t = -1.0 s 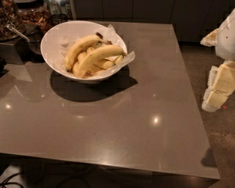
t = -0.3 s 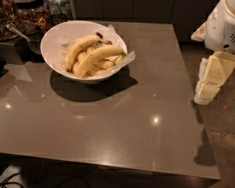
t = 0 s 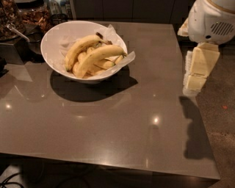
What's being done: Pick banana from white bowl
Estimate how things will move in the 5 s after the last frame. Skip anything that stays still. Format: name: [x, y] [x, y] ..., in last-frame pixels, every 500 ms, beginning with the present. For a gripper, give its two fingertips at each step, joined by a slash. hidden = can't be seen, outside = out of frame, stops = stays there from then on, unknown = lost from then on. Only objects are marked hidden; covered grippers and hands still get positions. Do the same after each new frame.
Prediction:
robot gripper: [189, 94]/[179, 34] [171, 85]/[161, 26] [159, 80]/[150, 21] [135, 73]/[129, 19] [110, 65]/[108, 18] [105, 60]/[104, 21] [100, 56]/[100, 24] [100, 58]/[99, 29] [100, 61]/[99, 33] [100, 60]/[99, 40] [100, 61]/[98, 44]

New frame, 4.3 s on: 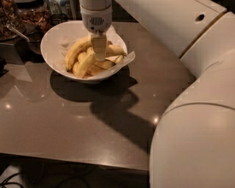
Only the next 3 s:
robot gripper: [100, 60]/[99, 38] [100, 61]/[98, 42] [99, 61]/[98, 47] [99, 62]/[97, 50] [99, 61]/[98, 50] [100, 58]/[99, 46] [101, 58]/[100, 45]

